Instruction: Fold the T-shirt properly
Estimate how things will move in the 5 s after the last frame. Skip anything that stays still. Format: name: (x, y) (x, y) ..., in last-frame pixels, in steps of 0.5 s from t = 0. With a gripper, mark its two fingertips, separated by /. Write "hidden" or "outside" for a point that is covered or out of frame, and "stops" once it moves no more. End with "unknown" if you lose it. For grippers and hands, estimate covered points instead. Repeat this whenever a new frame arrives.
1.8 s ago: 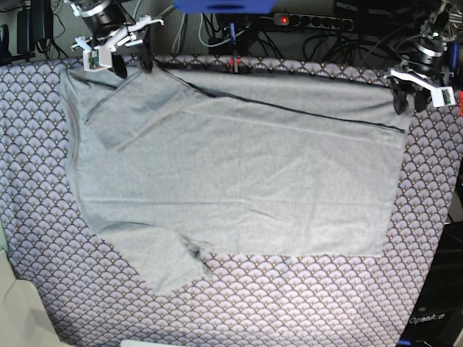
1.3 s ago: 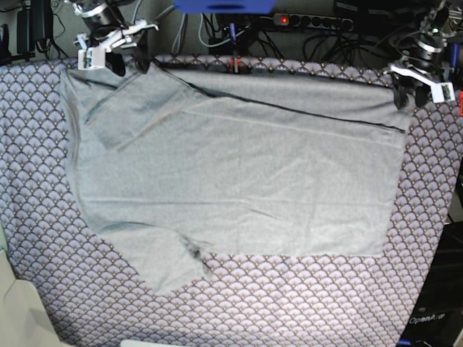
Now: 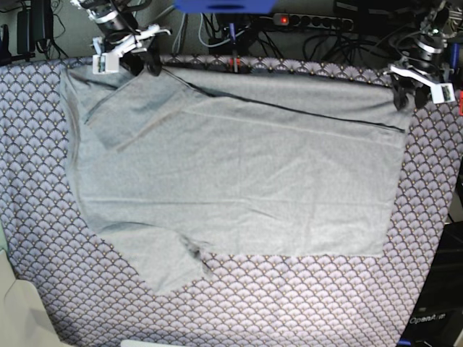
robot's left gripper: (412, 108)/(395, 110) (412, 108)/(395, 110) (412, 108)/(395, 110) (411, 111)/(393, 113) (411, 112)/(394, 113) (425, 111)/(408, 113) (426, 107)/(408, 109) (441, 165)/(425, 170) (433, 209)/(415, 215) (410, 235)/(391, 235) (418, 238)/(400, 241)
robot's right gripper: (159, 73)/(146, 75) (151, 90)/(149, 90) (141, 132)/(139, 133) (135, 157)/(132, 158) (163, 138)/(157, 141) (171, 158)/(155, 166) (127, 163)/(111, 170) (103, 189)/(93, 194) (90, 214)/(79, 218) (90, 222)/(79, 226) (103, 229)/(91, 233)

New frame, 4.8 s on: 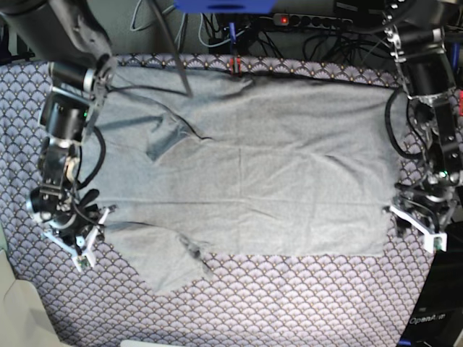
robot's left gripper: (416, 235)/(397, 237) (411, 256)/(393, 257) (404, 248)/(387, 249) (403, 242)/(385, 243) (403, 239)/(385, 240) (408, 270)/(390, 272) (396, 256)/(378, 259) (391, 230)/(374, 232) (381, 232)/(364, 234) (373, 233)/(372, 233) (372, 233)/(372, 233)
robot's right gripper: (103, 234)/(93, 238) (107, 237)/(87, 242) (118, 226)/(99, 229) (110, 227)/(91, 230) (112, 223)/(105, 224) (109, 221)/(107, 221) (109, 219)/(107, 220) (109, 219)/(107, 220) (108, 219)/(106, 220) (109, 219)/(106, 219) (98, 207)/(96, 207)

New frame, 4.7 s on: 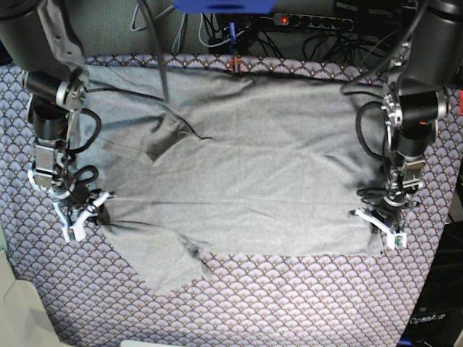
grey T-shirt: (229, 168) (229, 166) (229, 156) (230, 144) (229, 134) (226, 129) (224, 126) (224, 121) (224, 117) (222, 113) (220, 110)
robot's left gripper: (373, 233)/(372, 233) (376, 232)/(375, 232) (392, 236)/(391, 236) (387, 211)/(386, 211) (403, 193)/(402, 193) (395, 169)/(394, 169) (394, 161)/(394, 161) (398, 165)/(398, 165) (413, 147)/(412, 147) (408, 135)/(407, 135) (403, 122)/(402, 122)
robot's right gripper: (109, 219)/(106, 219) (98, 215)/(95, 216) (97, 207)/(95, 209) (90, 186)/(87, 187) (79, 171)/(76, 172) (84, 141)/(81, 142) (88, 122)/(85, 123) (76, 117)/(73, 118) (78, 101)/(75, 102) (76, 84)/(73, 85) (84, 63)/(81, 64)

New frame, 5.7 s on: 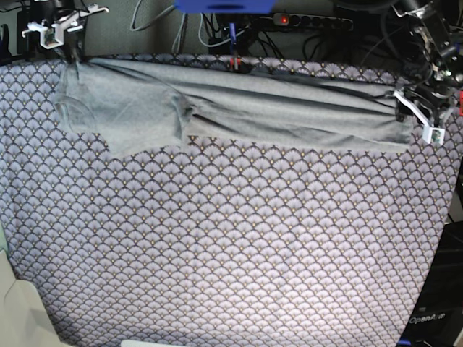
grey T-shirt: (218, 106) (219, 105) (220, 104) (219, 105) (219, 106) (218, 106) (213, 106) (202, 105) (193, 105) (183, 106) (179, 107)
robot's left gripper: (414, 120)/(396, 117) (423, 115)/(404, 113) (426, 114)/(407, 113) (408, 125)/(388, 124) (402, 128)/(383, 128) (393, 126)/(388, 126) (390, 122)/(387, 122) (368, 138)/(365, 138) (315, 137)/(312, 136) (264, 137)/(261, 135) (217, 125)/(215, 122)
robot's right gripper: (80, 58)/(71, 60) (48, 69)/(39, 70) (39, 86)/(14, 86) (43, 84)/(18, 83) (43, 84)/(18, 83) (41, 90)/(16, 88) (42, 90)/(16, 89) (42, 92)/(17, 90) (42, 94)/(17, 92) (46, 92)/(21, 89) (45, 92)/(20, 89)

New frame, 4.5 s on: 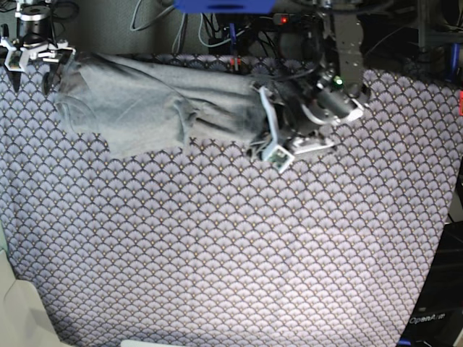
robot's left gripper: (264, 137)/(261, 135) (217, 125)/(215, 122) (220, 122)/(211, 110) (212, 126)/(198, 107) (230, 136)/(222, 127) (270, 119)/(270, 119) (268, 120)/(267, 120) stops
robot's right gripper: (46, 92)/(21, 89) (45, 92)/(20, 89) (45, 91)/(20, 89) (41, 90)/(16, 87) (40, 92)/(15, 89) (33, 114)/(8, 109) (61, 135)/(35, 134) (104, 151)/(76, 158) (103, 151)/(79, 151) (122, 149)/(98, 150) (129, 149)/(108, 149)

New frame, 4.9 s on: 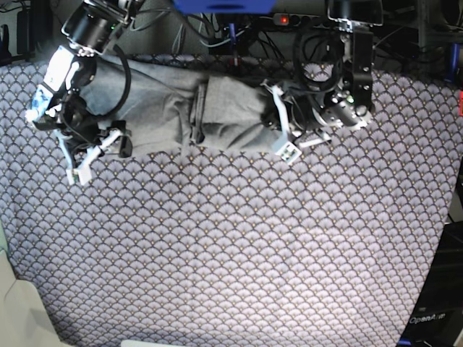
robot's right gripper: (131, 149)/(108, 149) (120, 147)/(119, 147) (112, 143)/(111, 143) (110, 121)/(109, 121) (113, 99)/(112, 99) (103, 87)/(101, 88) (92, 82)/(91, 82) (91, 82)/(90, 83) (86, 82)/(67, 87) (62, 91)/(44, 91) (64, 102)/(44, 102)

